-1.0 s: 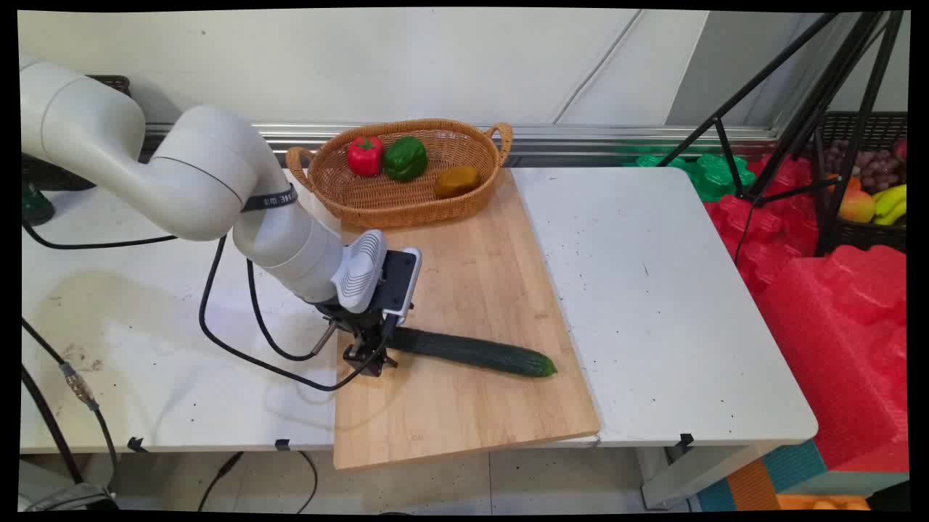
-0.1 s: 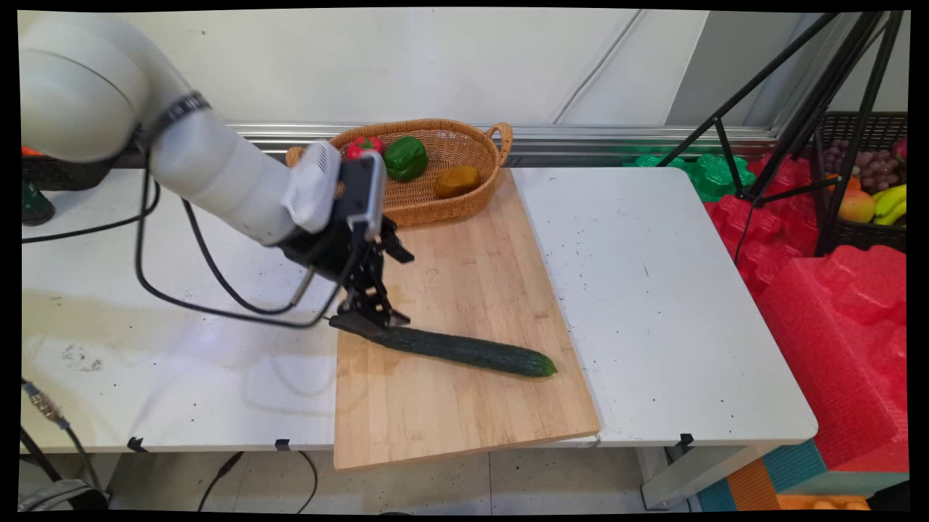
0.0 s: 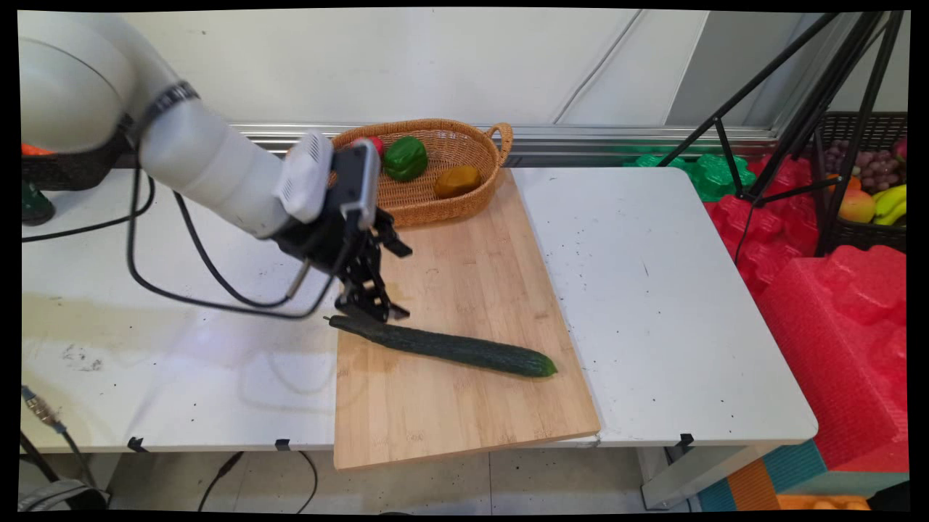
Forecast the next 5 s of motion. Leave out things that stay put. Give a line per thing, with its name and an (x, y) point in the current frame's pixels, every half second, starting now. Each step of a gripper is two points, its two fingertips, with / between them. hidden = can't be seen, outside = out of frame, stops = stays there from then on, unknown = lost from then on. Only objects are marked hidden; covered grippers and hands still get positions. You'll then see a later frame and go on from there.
brown kiwi: (457, 181) (457, 181) (457, 181) (457, 181) (457, 181) (457, 181) (457, 181) (457, 181) (457, 158) (455, 135) (443, 147)
robot gripper: (406, 316)/(409, 252) (405, 259)/(397, 202) (399, 188)/(382, 144) (398, 138)/(370, 100) (414, 137)/(387, 101) (437, 162)/(412, 127) (456, 188)/(437, 151) (460, 194)/(448, 166) (461, 170)/(449, 145) (461, 145)/(449, 123) (448, 161)/(438, 135)

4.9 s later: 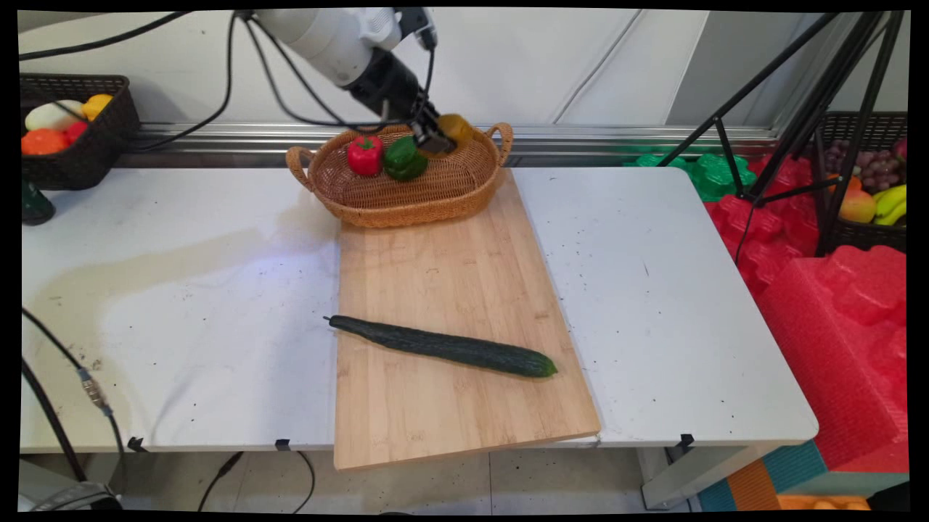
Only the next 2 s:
brown kiwi: (447, 133) (432, 184) (440, 223) (447, 254) (452, 271)
robot gripper: (453, 146)/(441, 122) (436, 199)/(429, 171) (443, 239)/(437, 209) (450, 269)/(445, 239) (454, 285)/(449, 256)

